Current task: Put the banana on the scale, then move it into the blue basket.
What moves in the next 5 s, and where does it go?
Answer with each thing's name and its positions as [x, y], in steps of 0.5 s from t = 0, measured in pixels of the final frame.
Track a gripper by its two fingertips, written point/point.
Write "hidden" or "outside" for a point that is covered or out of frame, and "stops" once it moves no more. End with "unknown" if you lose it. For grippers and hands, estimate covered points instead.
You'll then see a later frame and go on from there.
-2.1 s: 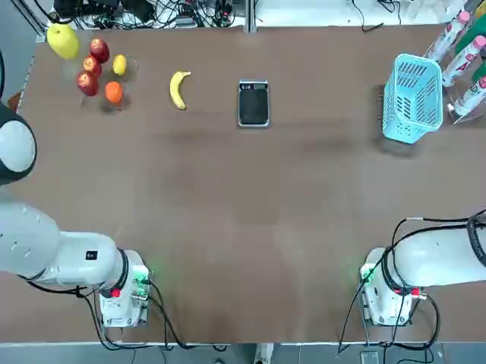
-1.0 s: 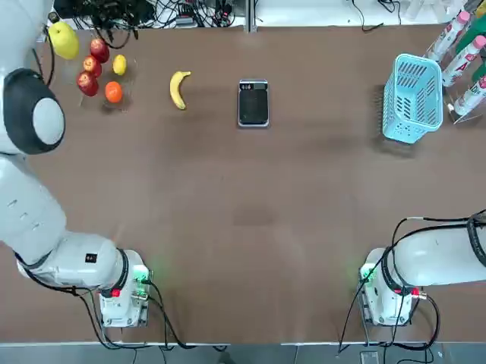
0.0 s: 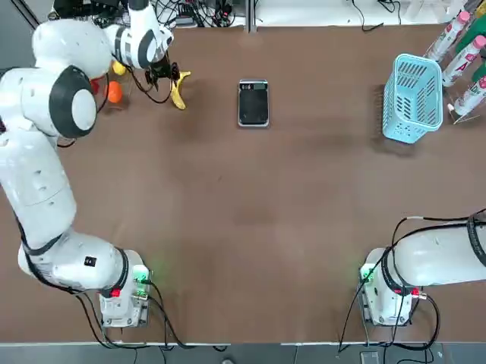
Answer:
yellow banana: [177, 89] [177, 89] [177, 89] [176, 86] [199, 80] [226, 79] [247, 87] [253, 96] [254, 103] stops
left gripper: [156, 89]/[176, 85] [159, 90]/[179, 86] [164, 96]/[181, 93] [168, 88]/[178, 85] [191, 80]/[202, 77] [217, 79]/[229, 76] [238, 88]/[249, 84] [243, 99]/[256, 95] [242, 106]/[259, 100] [237, 94]/[255, 83] [187, 54]/[208, 47]

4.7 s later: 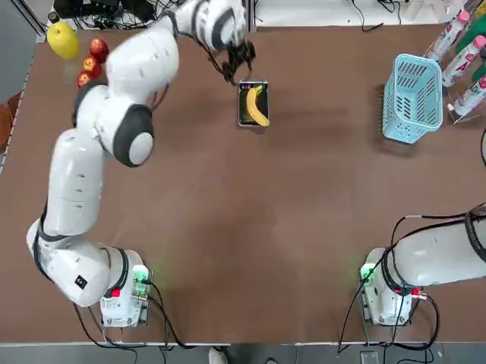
yellow banana: [255, 106] [255, 106] [255, 106] [255, 106] [255, 106] hidden [289, 62] [353, 44] [415, 48] [422, 66] [413, 80]
left gripper: [233, 84]/[251, 71] [156, 33]/[179, 31] outside outside outside outside outside outside outside outside outside
right gripper: outside outside outside [240, 91]/[260, 90] [241, 107]/[260, 105] [244, 110]/[258, 107] [264, 78]/[275, 75] [339, 41]/[349, 35] [401, 44]/[411, 38] [413, 57]/[426, 52] [410, 62]/[428, 60]

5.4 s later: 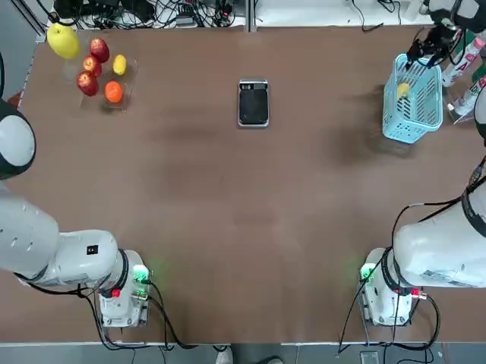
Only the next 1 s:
right gripper: [407, 67]/[429, 66] [393, 47]/[415, 45] outside

